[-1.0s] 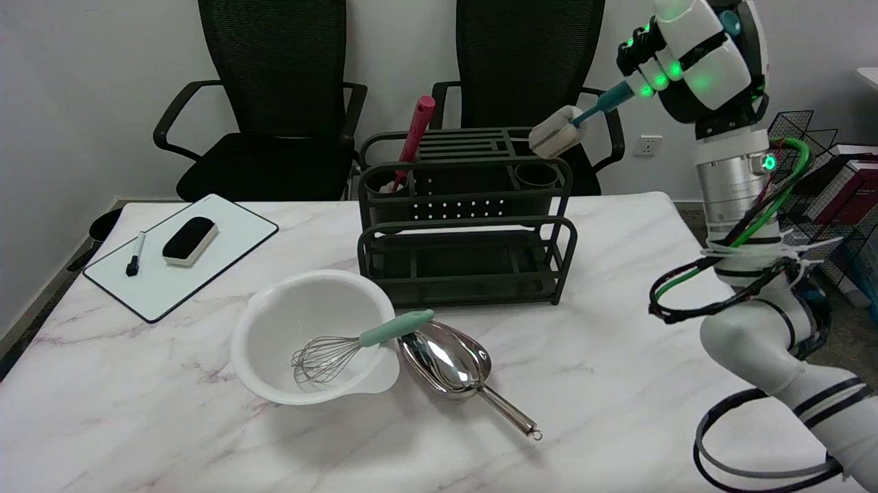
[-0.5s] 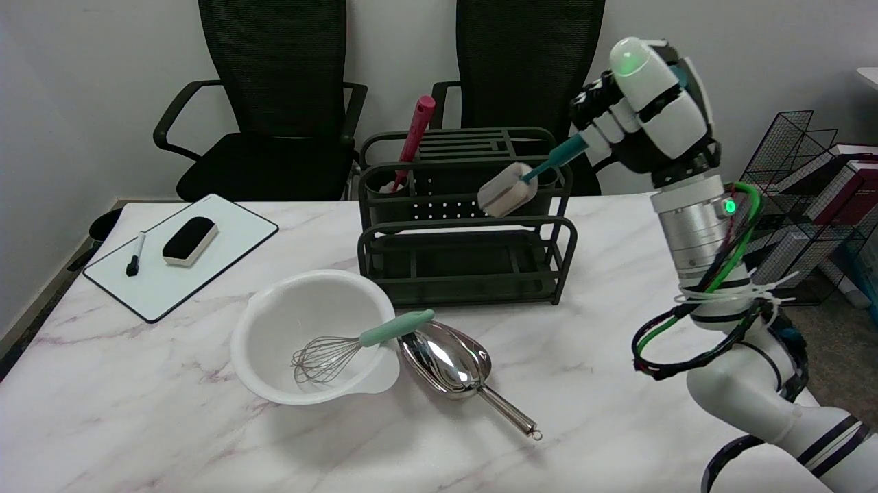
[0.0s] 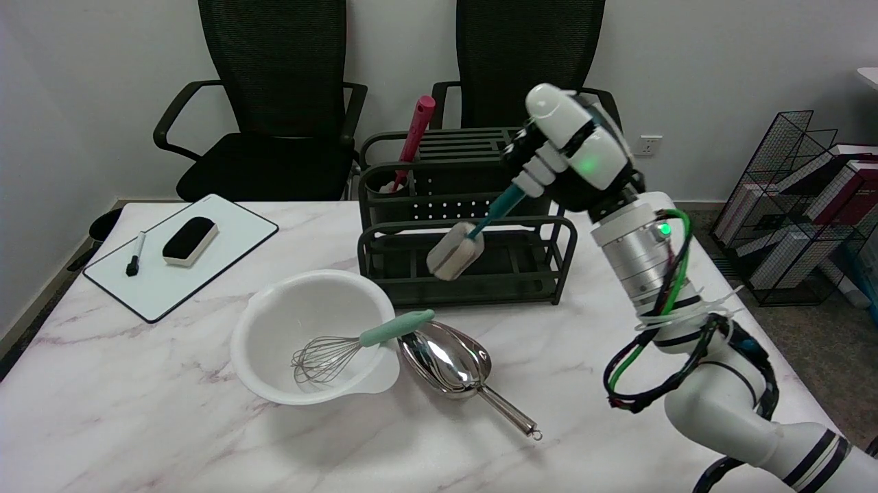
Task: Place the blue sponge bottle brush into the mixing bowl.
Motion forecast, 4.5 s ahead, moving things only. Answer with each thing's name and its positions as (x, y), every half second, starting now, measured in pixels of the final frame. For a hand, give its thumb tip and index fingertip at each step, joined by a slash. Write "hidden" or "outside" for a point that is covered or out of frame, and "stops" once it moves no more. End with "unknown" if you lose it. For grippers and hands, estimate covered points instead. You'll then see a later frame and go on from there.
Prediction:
blue sponge bottle brush: (484, 223) (423, 264) (385, 267) (368, 268) (364, 267) (366, 271) (369, 274) (372, 279) (361, 331) (359, 341)
whisk with mint green handle: (358, 344) (357, 349) (357, 349) (357, 349) (357, 349) (357, 349) (357, 349) (357, 349) (349, 359) (347, 362)
five-fingered robot hand: (531, 129)/(509, 155) (450, 163)/(429, 186) (399, 156)/(384, 185) (377, 155)/(367, 183) (372, 158)/(363, 185) (376, 168)/(366, 194) (376, 177)/(366, 203) (375, 201)/(355, 192) (363, 190)/(352, 143) (393, 168)/(384, 104)

